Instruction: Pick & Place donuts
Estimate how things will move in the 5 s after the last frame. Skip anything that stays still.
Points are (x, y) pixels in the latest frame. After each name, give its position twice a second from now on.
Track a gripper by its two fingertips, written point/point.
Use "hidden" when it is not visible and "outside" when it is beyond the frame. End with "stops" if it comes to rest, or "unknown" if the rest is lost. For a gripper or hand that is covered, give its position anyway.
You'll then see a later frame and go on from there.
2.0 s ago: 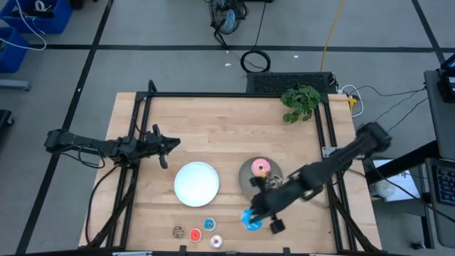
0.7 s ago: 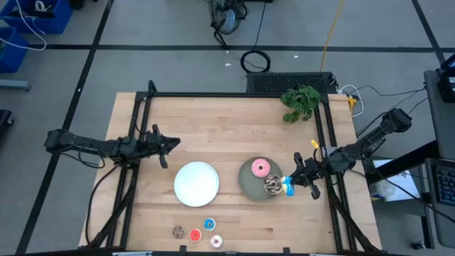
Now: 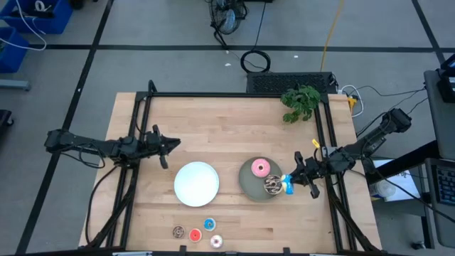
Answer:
large blue donut: (287, 184) (277, 183) (259, 188) (252, 188) (252, 187) stops
robot's right gripper: (284, 180)/(284, 180) (277, 176)/(276, 175) (253, 184)/(253, 184) (250, 184)/(250, 184) (251, 184)/(251, 182) (253, 184)/(254, 176) (248, 184)/(249, 175) (263, 181)/(263, 180) (285, 171)/(285, 171) (286, 168)/(286, 168) (287, 167)/(287, 167)

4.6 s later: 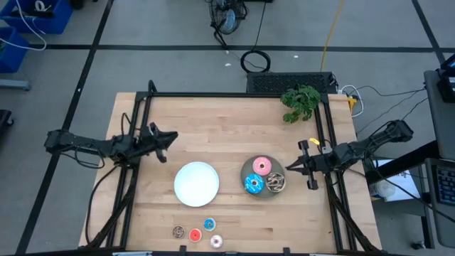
robot's left gripper: (178, 133)/(179, 134) (183, 150)/(183, 152) (188, 179)/(188, 181) (181, 216)/(181, 218) (179, 221)/(179, 224) (181, 221)/(181, 232) (177, 226)/(177, 235) (179, 227)/(179, 231) (177, 227)/(177, 228) (183, 199)/(183, 199) (194, 170)/(194, 170)

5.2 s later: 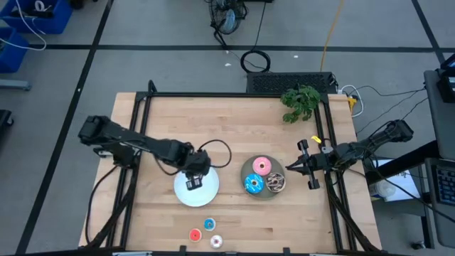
robot's left gripper: (197, 168)/(197, 170) (199, 169)/(199, 170) (200, 169)/(201, 172) (199, 162)/(202, 173) (199, 163)/(201, 173) (200, 172)/(200, 174) (201, 165)/(203, 182) (202, 175)/(202, 176) stops
robot's right gripper: (286, 168)/(286, 168) (286, 168)/(286, 168) (286, 168)/(286, 168) (286, 168)/(286, 168) (286, 168)/(286, 168) (286, 168)/(286, 168) (286, 168)/(286, 168) (286, 168)/(286, 168) (286, 167)/(286, 167) (268, 174)/(268, 174) (235, 176)/(235, 176)

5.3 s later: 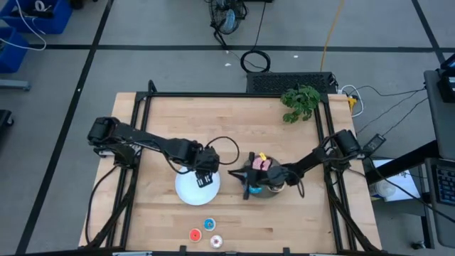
robot's left gripper: (204, 162)/(206, 169) (204, 164)/(207, 171) (203, 171)/(206, 177) (206, 171)/(209, 178) (208, 172)/(211, 179) (207, 170)/(209, 177) (195, 168)/(197, 175) (193, 169)/(196, 176) (193, 169)/(196, 177) (193, 179)/(195, 187) (198, 213)/(199, 222)
robot's right gripper: (227, 172)/(227, 172) (219, 175)/(219, 175) (212, 178)/(212, 178) (211, 177)/(211, 177) (211, 177)/(211, 177) (211, 179)/(211, 179) (254, 165)/(254, 165) (284, 171)/(284, 171) (289, 167)/(289, 167) stops

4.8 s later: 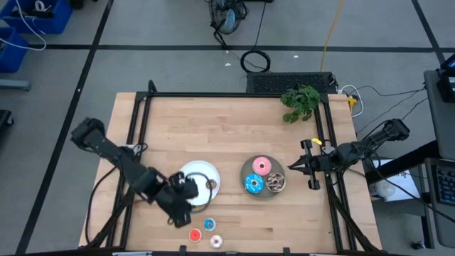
robot's left gripper: (195, 198)/(197, 206) (193, 226)/(194, 235) (199, 228)/(199, 237) (197, 230)/(197, 239) (197, 228)/(197, 237) (198, 229)/(197, 238) (197, 233)/(197, 234) (193, 228)/(193, 228) (184, 198)/(184, 199) (193, 176)/(193, 177) (191, 174)/(191, 175)

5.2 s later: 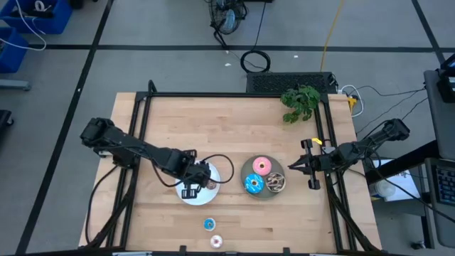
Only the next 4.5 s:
robot's left gripper: (196, 176)/(196, 177) (199, 172)/(199, 173) (196, 174)/(196, 176) (196, 169)/(198, 180) (201, 167)/(203, 179) (200, 178)/(200, 181) (197, 178)/(197, 179) (198, 177)/(198, 178) (200, 177)/(200, 179) (204, 183)/(204, 187)

